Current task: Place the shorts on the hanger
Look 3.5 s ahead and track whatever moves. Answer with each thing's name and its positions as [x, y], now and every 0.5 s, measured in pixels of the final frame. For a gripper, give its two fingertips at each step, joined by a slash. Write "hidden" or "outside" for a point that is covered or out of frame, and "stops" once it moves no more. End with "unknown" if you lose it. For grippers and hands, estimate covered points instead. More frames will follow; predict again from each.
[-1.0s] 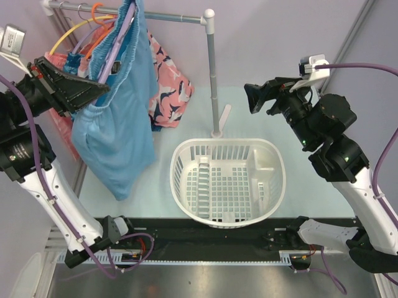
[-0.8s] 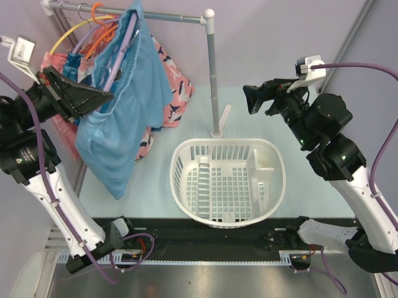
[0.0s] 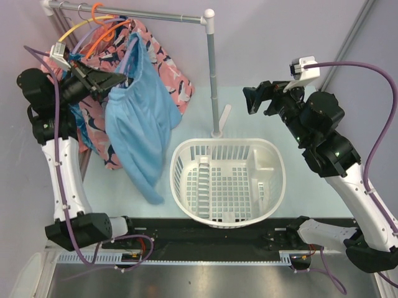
light blue shorts: [141, 118] [144, 109] [147, 103] [150, 104] [142, 100] [141, 98] stops
lavender plastic hanger: [126, 60] [132, 50] [138, 42] [140, 45] [127, 45] stops
robot's left gripper: [126, 76]/[126, 76] [129, 59]/[129, 59] [139, 56]/[139, 56] [139, 55]/[139, 55] [120, 62]/[113, 46] [86, 93]/[80, 77] [68, 115]/[92, 110] [137, 128]/[158, 140]
robot's right gripper: [245, 88]/[273, 82] [246, 89]/[273, 84] [245, 90]/[271, 84] [243, 91]/[270, 86] [242, 91]/[268, 86] [252, 98]/[279, 94] [281, 118]/[310, 116] [278, 138]/[304, 135]

